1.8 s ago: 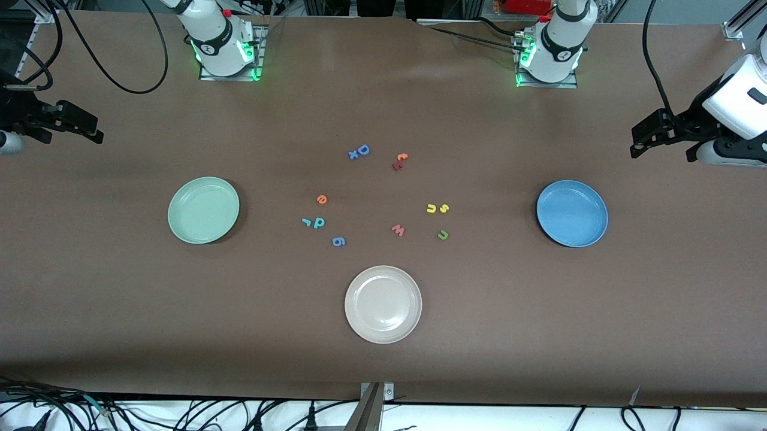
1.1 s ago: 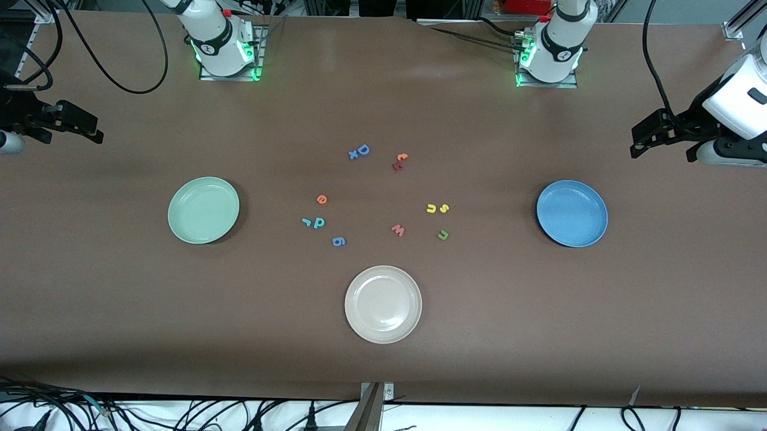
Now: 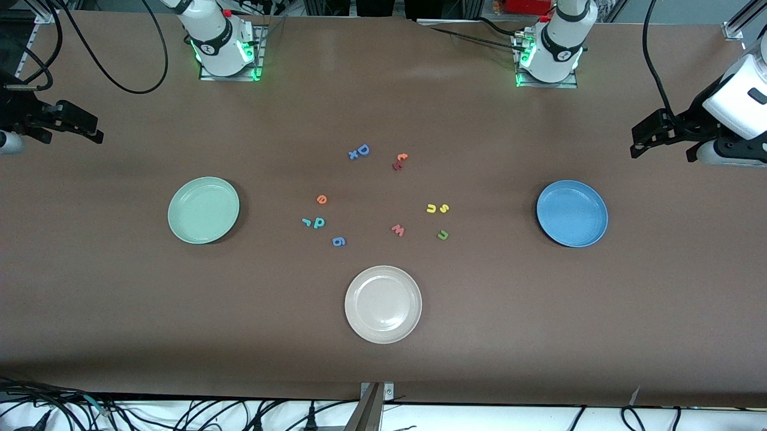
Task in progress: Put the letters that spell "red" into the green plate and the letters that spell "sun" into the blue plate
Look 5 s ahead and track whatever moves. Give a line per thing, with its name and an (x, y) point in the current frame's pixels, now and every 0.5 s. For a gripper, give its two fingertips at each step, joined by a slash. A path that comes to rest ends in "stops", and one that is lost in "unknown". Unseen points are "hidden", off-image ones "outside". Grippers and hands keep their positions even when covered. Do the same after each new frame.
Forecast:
robot's left gripper: (633, 153)/(684, 156) (633, 153)/(684, 156) (633, 153)/(684, 156) (646, 155)/(697, 157) (654, 156)/(704, 157) (622, 154)/(670, 158) (531, 177)/(571, 187) (476, 207)/(511, 209) (443, 222)/(474, 214) (433, 237)/(457, 218) (440, 249)/(460, 226)
robot's right gripper: (52, 139)/(100, 139) (54, 136)/(101, 136) (65, 142)/(111, 142) (75, 152)/(120, 152) (91, 159)/(134, 158) (167, 196)/(205, 190) (220, 204)/(257, 205) (273, 199)/(304, 207) (304, 194)/(328, 204) (313, 201)/(326, 206) (316, 200)/(327, 205)

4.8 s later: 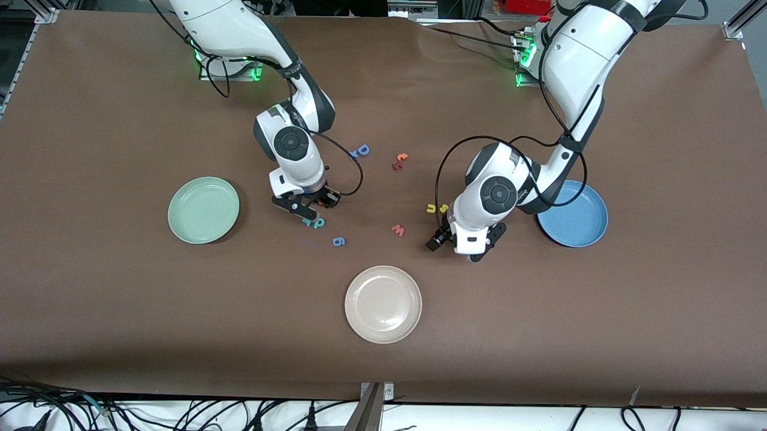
robot's left gripper: (431, 242)/(451, 220) (442, 250)/(460, 226) (435, 245)/(450, 220) (434, 245)/(448, 222) (433, 244)/(447, 223) (437, 240)/(443, 231) (439, 241)/(445, 233) (465, 238)/(473, 233) (512, 236)/(522, 234) (570, 229)/(581, 231) (567, 219)/(577, 221)
robot's right gripper: (315, 201)/(326, 206) (318, 201)/(326, 204) (285, 208)/(294, 211) (220, 211)/(230, 213) (202, 201)/(211, 202) (190, 201)/(221, 205) (221, 207)/(249, 212) (276, 210)/(294, 218) (316, 218)/(330, 226) stops

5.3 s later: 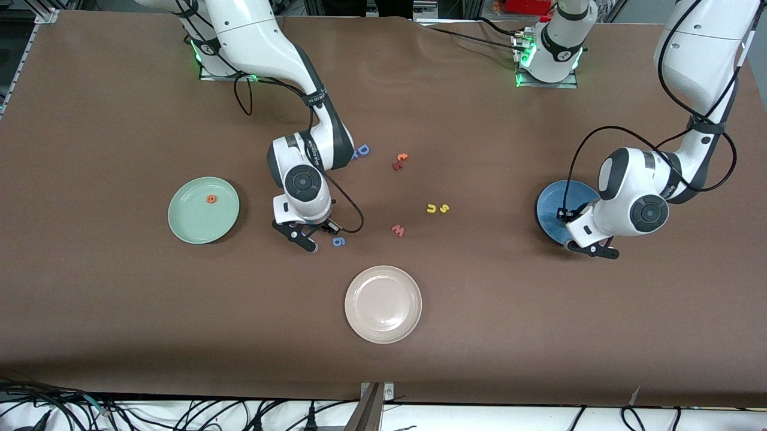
robot's left gripper: (563, 217)/(573, 219) (552, 217)/(571, 221) (505, 203)/(538, 207) (463, 196)/(495, 202) (444, 194)/(473, 207) (447, 199)/(471, 219) (434, 199)/(454, 220) stops
robot's right gripper: (314, 221)/(325, 229) (316, 223)/(323, 228) (286, 227)/(294, 231) (247, 226)/(256, 228) (195, 211)/(204, 212) (182, 210)/(198, 212) (195, 217)/(224, 220) (254, 214)/(278, 224) (285, 217)/(300, 228) (296, 219)/(309, 229) (304, 224)/(308, 227)

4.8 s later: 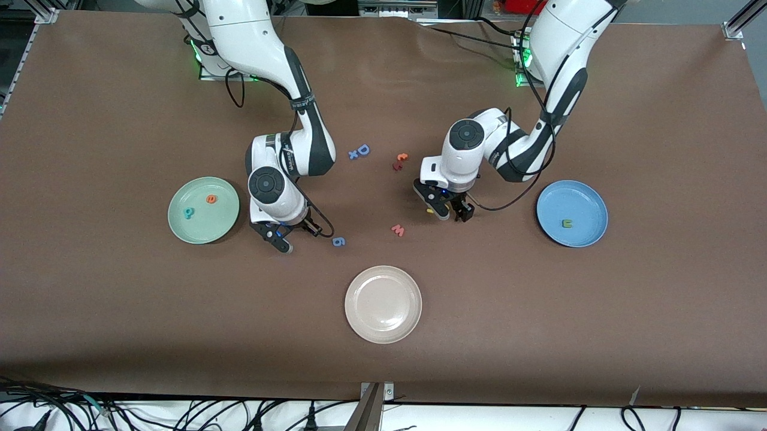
robot's left gripper: (440, 198)/(458, 218) (438, 199)/(456, 218) (438, 200)/(455, 219) (438, 203)/(452, 218) (443, 211)/(449, 217) (461, 223)/(467, 228) (495, 219)/(502, 223) (545, 215)/(552, 219) (568, 209)/(575, 212) (561, 206)/(571, 210) (540, 208)/(556, 217)
robot's right gripper: (301, 221)/(310, 229) (304, 225)/(306, 227) (265, 227)/(268, 228) (221, 216)/(224, 217) (203, 210)/(210, 212) (191, 211)/(221, 218) (181, 213)/(216, 219) (172, 206)/(211, 210) (131, 185)/(174, 183) (95, 155)/(140, 152) (66, 144)/(111, 144)

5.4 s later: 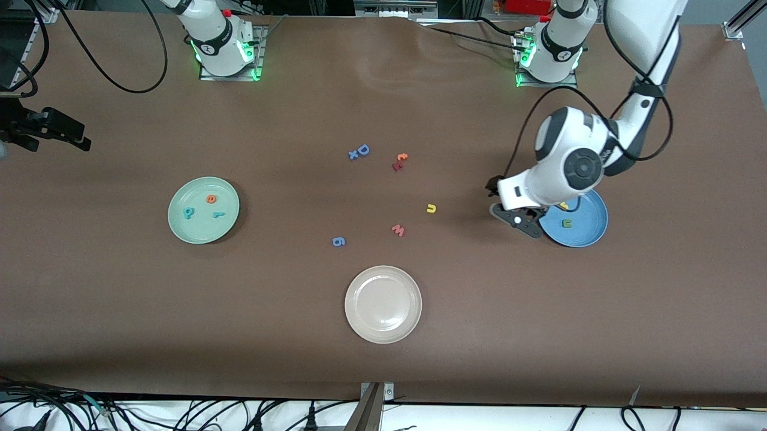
robot's left gripper: (494, 195)/(522, 212) (444, 189)/(476, 188) (434, 202)/(460, 185) (434, 213)/(450, 186) (434, 213)/(445, 184) (433, 217)/(443, 189) (432, 225)/(441, 198) (428, 226)/(437, 200) (425, 224)/(434, 199) (424, 222)/(431, 201) (425, 219)/(430, 205)
robot's right gripper: (39, 147)/(87, 147) (37, 148)/(85, 146) (50, 160)/(98, 158) (53, 161)/(101, 161) (55, 158)/(101, 158) stops

